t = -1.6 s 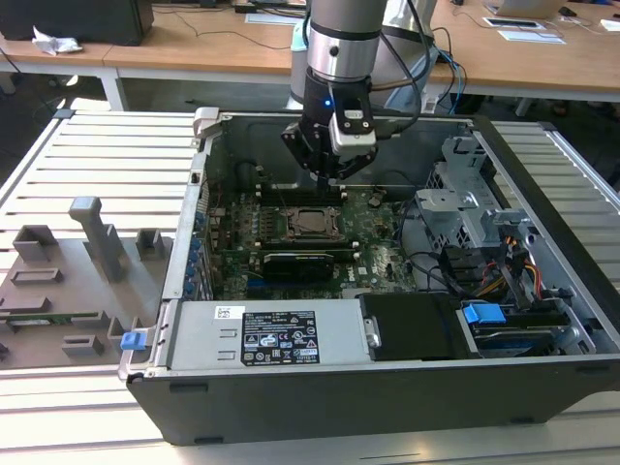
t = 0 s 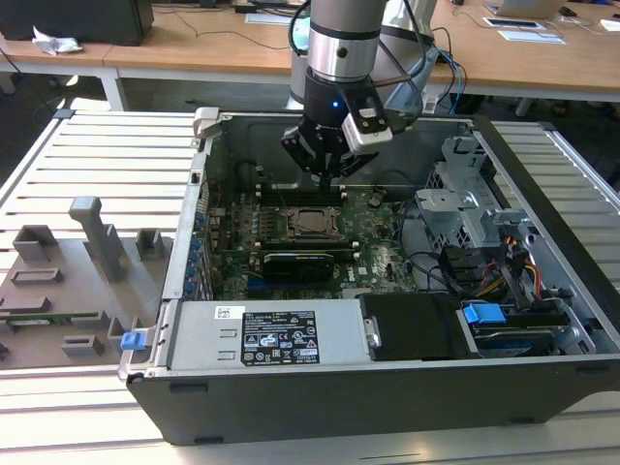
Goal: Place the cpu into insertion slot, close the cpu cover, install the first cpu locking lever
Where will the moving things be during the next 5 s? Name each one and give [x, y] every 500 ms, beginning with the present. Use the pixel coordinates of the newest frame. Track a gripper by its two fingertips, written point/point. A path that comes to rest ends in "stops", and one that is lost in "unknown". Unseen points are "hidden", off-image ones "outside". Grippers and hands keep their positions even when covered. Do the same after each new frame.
gripper: [323, 197]/[323, 197] [324, 197]/[323, 197] [324, 197]/[324, 197] [325, 197]/[324, 197] [325, 197]/[325, 197] [325, 197]/[325, 197] [324, 197]/[323, 197] [319, 197]/[319, 197] [315, 197]/[315, 197] [310, 197]/[309, 197] [302, 197]/[302, 197]

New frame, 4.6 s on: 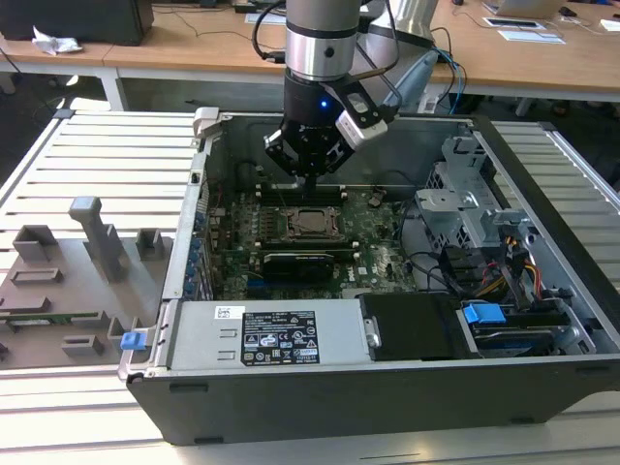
gripper: [308, 197]/[308, 197] [301, 197]/[300, 197] [297, 197]/[296, 197] [293, 197]/[293, 197] [290, 197]/[290, 197] [288, 197]/[287, 197] [287, 197]/[286, 198] [283, 198]/[283, 198] [282, 197]/[281, 197] [278, 192]/[278, 192] [269, 191]/[268, 191]

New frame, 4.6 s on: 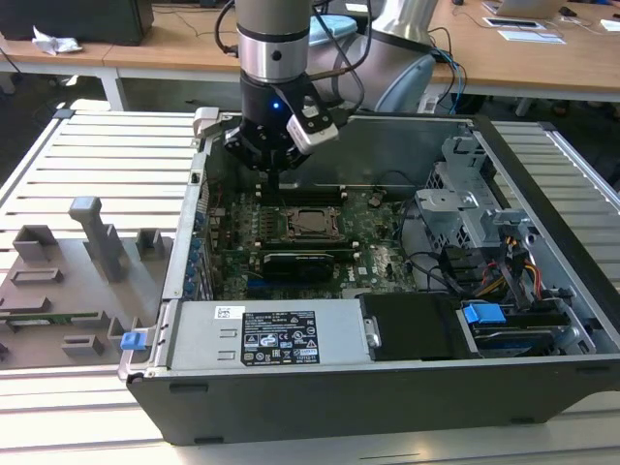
metal cpu locking lever: [281, 198] [281, 198] [281, 198] [281, 198] [281, 198] [281, 198] [281, 198] [282, 198] [289, 198] [296, 199] [303, 199]
gripper: [276, 191]/[276, 191] [268, 191]/[268, 191] [267, 190]/[266, 190] [267, 183]/[266, 183] [267, 178]/[266, 178] [267, 178]/[266, 178] [266, 179]/[266, 179] [266, 180]/[266, 180] [274, 181]/[273, 181] [286, 181]/[286, 181] [296, 181]/[295, 181]

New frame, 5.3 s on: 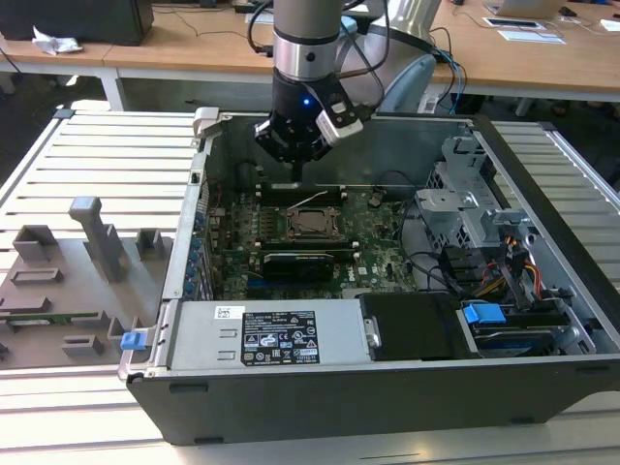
gripper: [296, 181]/[296, 181] [296, 182]/[296, 182] [296, 189]/[295, 189] [296, 194]/[295, 194] [296, 199]/[296, 199] [301, 200]/[301, 200] [310, 201]/[310, 201] [316, 202]/[316, 202] [319, 204]/[319, 204] stops

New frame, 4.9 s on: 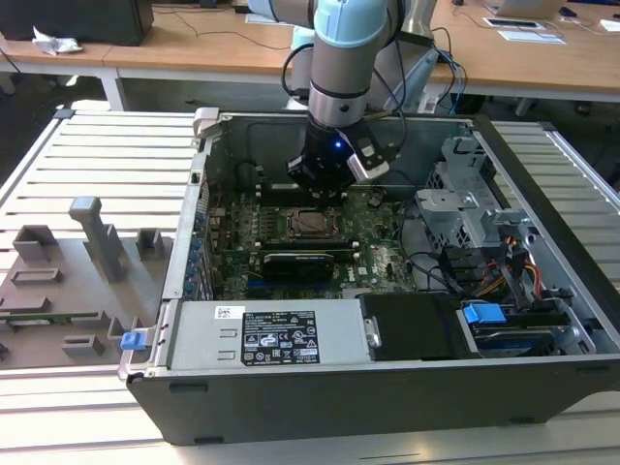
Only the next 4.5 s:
open computer case: [373, 271] [373, 271] [373, 271] [373, 271] [375, 277] [378, 284] stops
gripper: [322, 208]/[321, 208] [322, 204]/[322, 204] [323, 210]/[323, 210] [325, 223]/[325, 223] [328, 241]/[328, 241] [330, 238]/[330, 238] [332, 229]/[331, 229] [333, 237]/[332, 237] [329, 233]/[329, 233] [306, 247]/[306, 247]

